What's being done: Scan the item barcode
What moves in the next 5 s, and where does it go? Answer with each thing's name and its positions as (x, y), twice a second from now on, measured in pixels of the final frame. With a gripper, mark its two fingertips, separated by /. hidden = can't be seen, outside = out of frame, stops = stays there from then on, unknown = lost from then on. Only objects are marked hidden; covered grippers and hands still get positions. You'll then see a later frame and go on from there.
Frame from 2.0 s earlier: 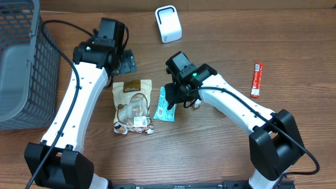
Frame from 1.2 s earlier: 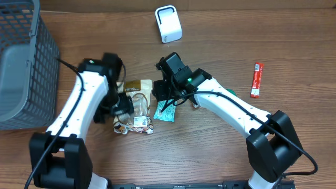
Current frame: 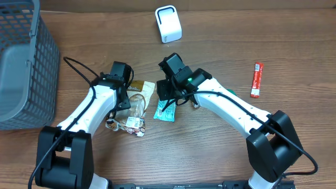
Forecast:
beige and brown snack pouch: (131, 107) (131, 107) (131, 107) (135, 95) (137, 90) stops
robot's left gripper: (103, 109)/(120, 105) (111, 116)/(111, 116) (119, 139)/(119, 139) (115, 116)/(116, 115) (101, 113)/(109, 109) (102, 106)/(115, 98) (103, 107)/(117, 100) (103, 106)/(118, 99) (105, 108)/(123, 97) (109, 108)/(125, 97) (110, 110)/(126, 99)
robot's right gripper: (159, 93)/(170, 90) (160, 94)/(171, 91) (159, 94)/(171, 91) (160, 94)/(171, 91) (156, 89)/(165, 87) (156, 92)/(159, 92) (165, 101)/(168, 101) (170, 102)/(175, 101) (148, 73)/(158, 71) (147, 75)/(157, 71) (146, 85)/(155, 81)

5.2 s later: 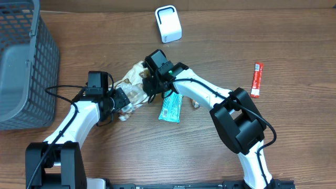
beige and brown snack pouch: (136, 90) (136, 93) (136, 93) (136, 93) (136, 94) (136, 96) (141, 97) stops
robot's left gripper: (110, 110)/(126, 99) (108, 108)/(124, 97) (107, 103)/(124, 92) (106, 106)/(122, 96) (116, 102)/(119, 100) (104, 100)/(107, 98) (119, 95)/(119, 95) (111, 106)/(124, 98) (112, 111)/(124, 103) (118, 109)/(127, 103) (123, 106)/(128, 104)
robot's right gripper: (145, 90)/(154, 87) (143, 99)/(154, 96) (141, 84)/(154, 80) (143, 88)/(156, 83) (143, 89)/(157, 84) (144, 86)/(160, 82) (152, 80)/(166, 80) (147, 85)/(161, 83) (143, 87)/(159, 81) (146, 84)/(163, 78) (148, 88)/(165, 83)

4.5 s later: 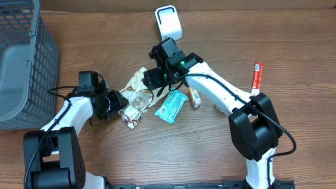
beige and brown snack pouch: (142, 97) (142, 96) (133, 99) (137, 98) (138, 98) (136, 97) (133, 94) (134, 90) (133, 49) (137, 19) (147, 3)
robot's left gripper: (118, 109)/(127, 103) (124, 106)/(127, 104) (114, 107)/(114, 106) (117, 101)/(118, 100) (120, 100)/(121, 99) (122, 98)/(122, 97) (114, 99)/(122, 95) (91, 82)/(113, 74) (84, 84)/(107, 75) stops
robot's right gripper: (146, 84)/(163, 78) (148, 89)/(166, 83) (147, 90)/(164, 85) (143, 89)/(160, 85) (141, 91)/(159, 88) (137, 92)/(147, 91) (139, 90)/(143, 90) (145, 84)/(148, 82) (150, 44)/(155, 40) (155, 20)/(159, 15) (165, 2)/outside

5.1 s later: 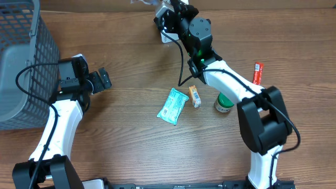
beige and brown snack pouch: (150, 1) (162, 5) (161, 8) (159, 9) (167, 5) (233, 18) (267, 60) (264, 74) stops
robot's right gripper: (167, 1)/outside (168, 9)/(172, 6) (168, 16)/(171, 12) (164, 21)/(167, 17) (177, 2)/outside (256, 23)/(260, 26) (285, 65)/(288, 70) (286, 67)/(297, 84) (235, 61)/(247, 67) (177, 93)/(188, 93) (169, 108)/(181, 110)

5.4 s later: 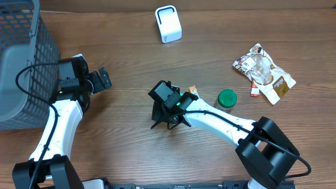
teal packet: hidden hidden (170, 107) (157, 105) (158, 106) (158, 106) (158, 106) (158, 106) (158, 107) (158, 107) (157, 99)
robot's left gripper: (83, 84)/(106, 75) (83, 84)/(106, 75) (83, 84)/(106, 75) (83, 84)/(106, 75) (83, 84)/(106, 75) (83, 84)/(106, 75) (115, 104)/(125, 99) (140, 105)/(140, 105) (144, 108)/(144, 108) (144, 108)/(144, 108) (118, 85)/(120, 84)
robot's right gripper: (156, 113)/(168, 115) (169, 109)/(181, 112) (166, 110)/(176, 113) (148, 119)/(157, 120) (159, 102)/(170, 101) (168, 100)/(179, 99) (168, 100)/(179, 100) (166, 102)/(178, 101) (164, 105)/(175, 106) (165, 106)/(168, 106) (168, 96)/(170, 96)

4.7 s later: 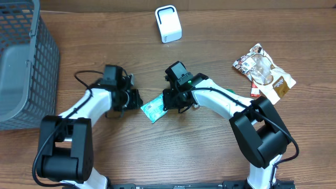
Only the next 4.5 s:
teal packet: (158, 107) (157, 94) (159, 66) (161, 34) (163, 2) (166, 14) (168, 19) (168, 16) hidden (256, 82)
robot's left gripper: (139, 103)/(140, 102) (102, 87)/(108, 84) (90, 92)/(111, 82) stops
robot's right gripper: (166, 105)/(168, 105) (167, 92)/(168, 92) (164, 67)/(166, 66) (167, 17)/(168, 15) (168, 7)/(169, 6) (169, 16)/(170, 15) (169, 25)/(170, 24) (175, 20)/(175, 19) (240, 29)/(241, 29) (266, 74)/(273, 78)

